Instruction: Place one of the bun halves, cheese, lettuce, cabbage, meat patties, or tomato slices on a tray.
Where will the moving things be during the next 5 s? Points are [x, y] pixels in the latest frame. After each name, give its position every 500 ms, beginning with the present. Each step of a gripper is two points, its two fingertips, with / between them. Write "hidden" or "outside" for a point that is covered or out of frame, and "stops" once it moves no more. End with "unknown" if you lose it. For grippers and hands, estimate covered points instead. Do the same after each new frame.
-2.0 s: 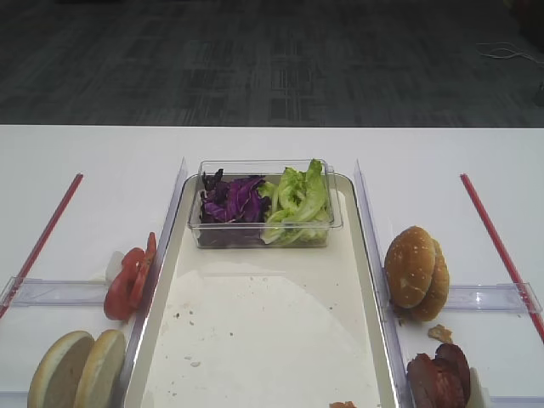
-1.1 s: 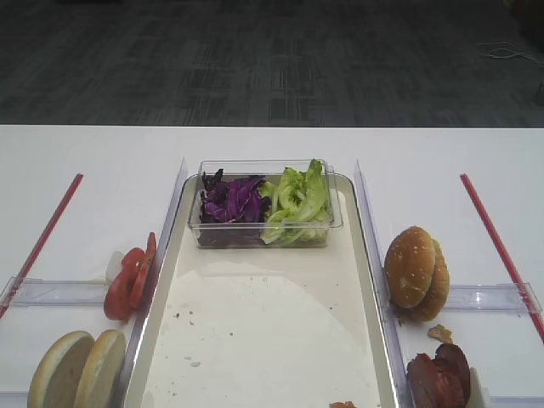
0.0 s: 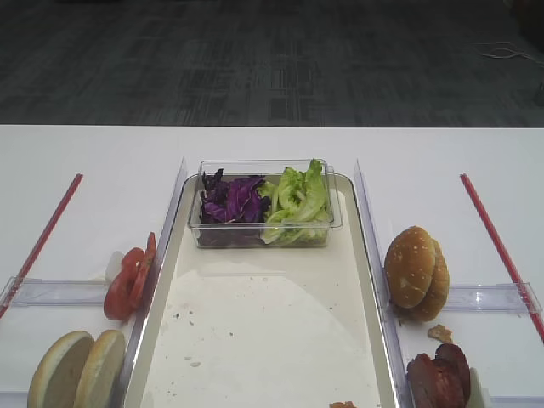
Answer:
robot's left gripper: outside outside outside outside outside outside outside outside/[18, 333] [43, 340]/[95, 346] [81, 356]/[124, 359] [79, 359]/[118, 363]

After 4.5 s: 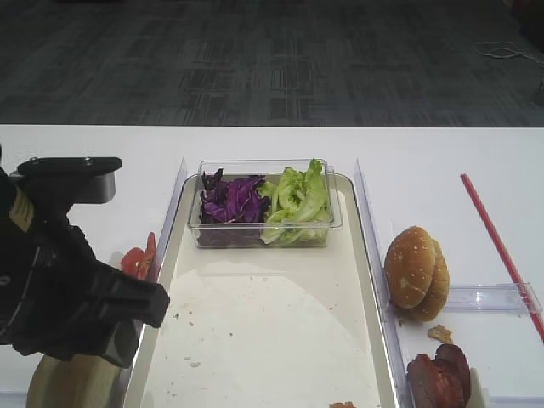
plain bottom bun half: [100, 377] [100, 377] [100, 377] [99, 377] [98, 377] [97, 377] [97, 365] [108, 330] [149, 304] [203, 288] [254, 279]
robot's left gripper: [80, 355]/[124, 358] [78, 359]/[117, 362] [84, 366]/[119, 370] [91, 370]/[113, 373] [92, 373]/[108, 375] [92, 373]/[104, 374] [94, 358]/[106, 359] [92, 308]/[103, 310] [133, 278]/[144, 278] [194, 270]/[203, 267] [240, 264]/[246, 260]

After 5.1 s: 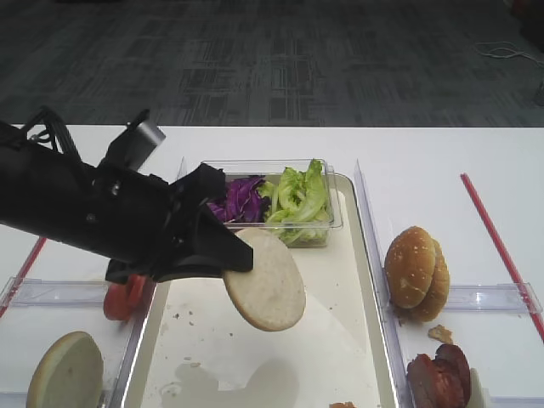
plain bottom bun half: [264, 280] [269, 303] [268, 318] [267, 329] [266, 333] [269, 339] [275, 345] [282, 350] [288, 354] stops
robot's left gripper: [246, 265]/[253, 260] [251, 292]/[257, 287] [251, 308]/[257, 304] [251, 314]/[256, 310] [250, 316]/[255, 312] [251, 329]/[256, 325] [244, 332]/[260, 321] [243, 332]/[261, 320] [243, 326]/[261, 314] [240, 316]/[258, 306] [222, 314]/[243, 308]

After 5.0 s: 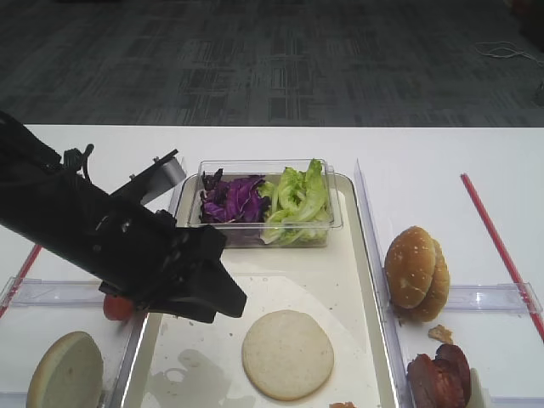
robot's left gripper: [222, 314]/[243, 308] [195, 315]/[219, 311] [156, 308]/[181, 307] [120, 272]/[147, 275] [93, 265]/[120, 270] [80, 260]/[107, 265] [23, 227]/[58, 229] outside outside outside outside

